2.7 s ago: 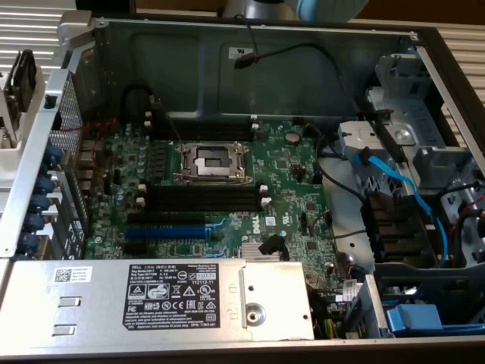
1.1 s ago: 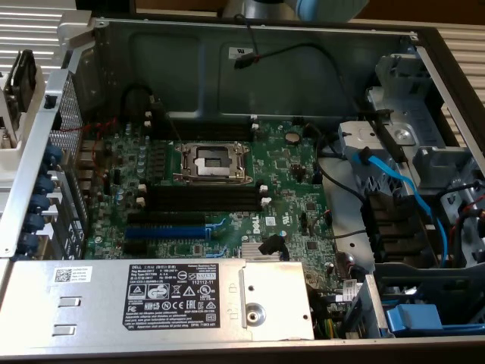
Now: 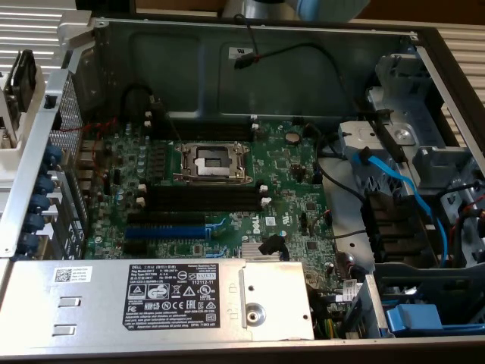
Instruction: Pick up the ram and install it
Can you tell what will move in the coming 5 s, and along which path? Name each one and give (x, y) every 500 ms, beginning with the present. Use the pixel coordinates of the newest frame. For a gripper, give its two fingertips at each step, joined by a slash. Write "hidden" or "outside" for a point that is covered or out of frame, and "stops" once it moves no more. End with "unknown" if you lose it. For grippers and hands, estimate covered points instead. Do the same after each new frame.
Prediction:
green RAM stick: hidden hidden hidden hidden hidden hidden hidden (0, 20) (0, 20) (7, 20) (29, 20)
gripper: outside outside outside outside outside outside outside outside outside outside (25, 12)/(25, 13)

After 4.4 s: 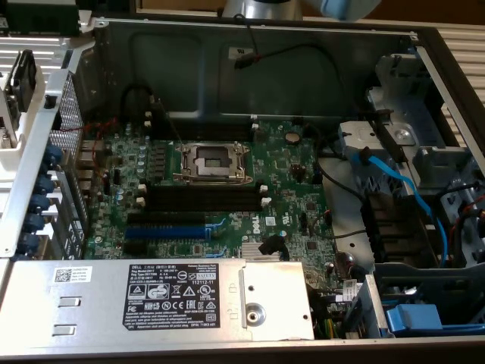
green RAM stick: (2, 20) (26, 20) (43, 20) (56, 20) (67, 20) (77, 20) (93, 20) (110, 20) (127, 20) (146, 20) (155, 21)
gripper: outside (20, 11)/(19, 13) (39, 12)/(38, 13) (49, 12)/(49, 13) (60, 12)/(59, 13) (73, 12)/(73, 13) (90, 12)/(90, 13) (108, 12)/(108, 13) (126, 11)/(126, 13) (145, 11)/(145, 12) (157, 17)/(157, 18)

